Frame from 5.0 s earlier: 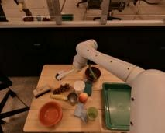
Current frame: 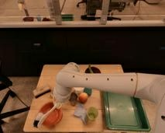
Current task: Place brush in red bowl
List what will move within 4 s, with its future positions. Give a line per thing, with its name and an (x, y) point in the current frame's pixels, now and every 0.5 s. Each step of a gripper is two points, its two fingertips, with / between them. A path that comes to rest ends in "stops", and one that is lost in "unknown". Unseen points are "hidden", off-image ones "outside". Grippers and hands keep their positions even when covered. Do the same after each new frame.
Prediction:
white dish brush with black bristles: (44, 117) (43, 117) (42, 118) (41, 118) (39, 118) (37, 119) (39, 117) (40, 117) (41, 117)
robot's right gripper: (56, 107)/(55, 106) (53, 109)/(52, 108) (53, 110)/(52, 109) (52, 109)/(51, 108) (50, 108)/(49, 107) (46, 108)/(45, 107) (46, 107)/(45, 107) (48, 108)/(45, 107) (54, 110)/(40, 105)

